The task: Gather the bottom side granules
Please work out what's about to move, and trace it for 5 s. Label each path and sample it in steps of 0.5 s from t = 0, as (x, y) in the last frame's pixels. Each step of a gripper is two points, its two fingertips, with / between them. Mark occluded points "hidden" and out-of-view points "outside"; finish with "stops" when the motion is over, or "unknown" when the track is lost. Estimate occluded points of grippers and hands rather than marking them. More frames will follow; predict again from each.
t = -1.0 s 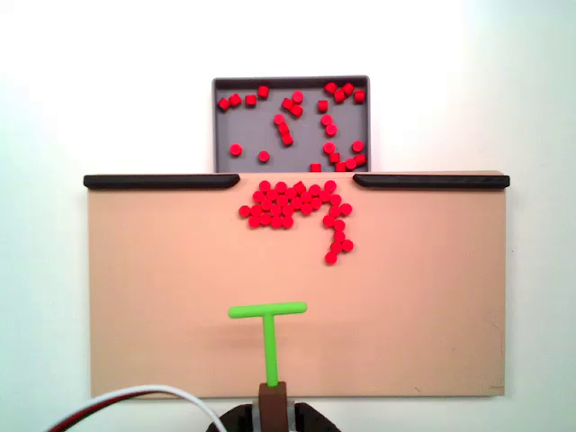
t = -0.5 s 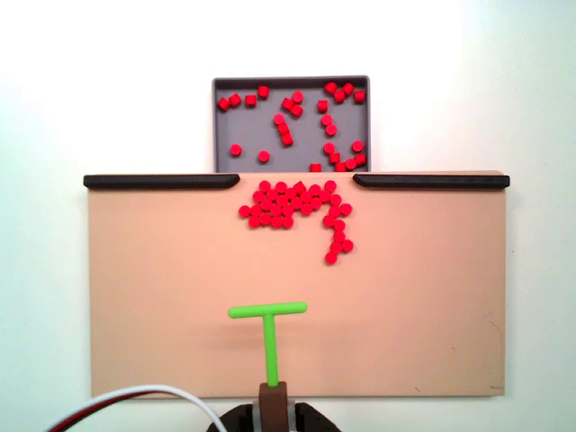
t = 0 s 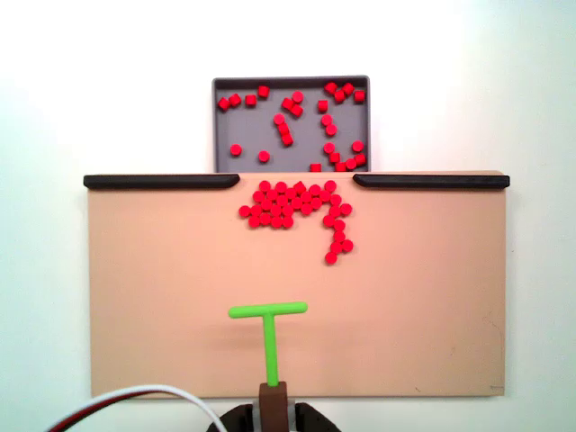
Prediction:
green T-shaped pusher with brown handle: (270, 365) (271, 366) (272, 367) (274, 367) (295, 366) (316, 364) (333, 355) (332, 352) (333, 333) (333, 305) (331, 284)
red granule: (330, 258) (330, 258) (330, 258) (330, 258) (330, 258) (330, 258) (330, 258) (330, 258) (330, 258) (326, 241) (322, 225)
red granule: (347, 246) (347, 246) (347, 246) (347, 246) (347, 246) (347, 246) (347, 246) (347, 246) (347, 246) (352, 236) (358, 226)
red granule: (336, 247) (336, 247) (336, 247) (336, 247) (336, 247) (336, 247) (336, 247) (336, 247) (336, 247) (336, 237) (334, 225)
red granule: (339, 237) (339, 237) (339, 237) (339, 237) (339, 237) (339, 237) (339, 237) (339, 237) (339, 237) (347, 226) (353, 215)
black robot gripper: (255, 404)/(292, 402) (255, 404)/(293, 402) (256, 403)/(293, 402) (256, 403)/(293, 402) (278, 401)/(313, 401) (299, 398)/(333, 400) (316, 387)/(348, 391) (317, 382)/(348, 384) (319, 362)/(349, 365) (318, 334)/(349, 336) (316, 312)/(348, 314)

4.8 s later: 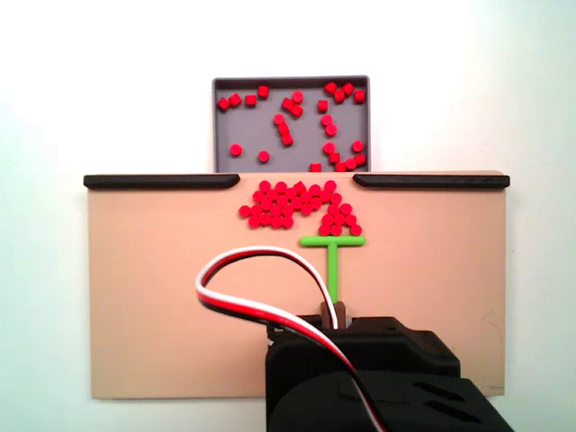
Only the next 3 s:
green T-shaped pusher with brown handle: (333, 289) (328, 277) (311, 328) (294, 370) (282, 385) stops
red granule: (324, 230) (319, 218) stops
red granule: (356, 230) (361, 219) stops
red granule: (336, 230) (330, 218) stops
red granule: (351, 220) (356, 209) stops
red granule: (328, 220) (324, 208) stops
black robot gripper: (318, 317)/(349, 320) (313, 304)/(346, 306) (294, 361)/(329, 362) (275, 408)/(313, 409) (262, 427)/(300, 429) stops

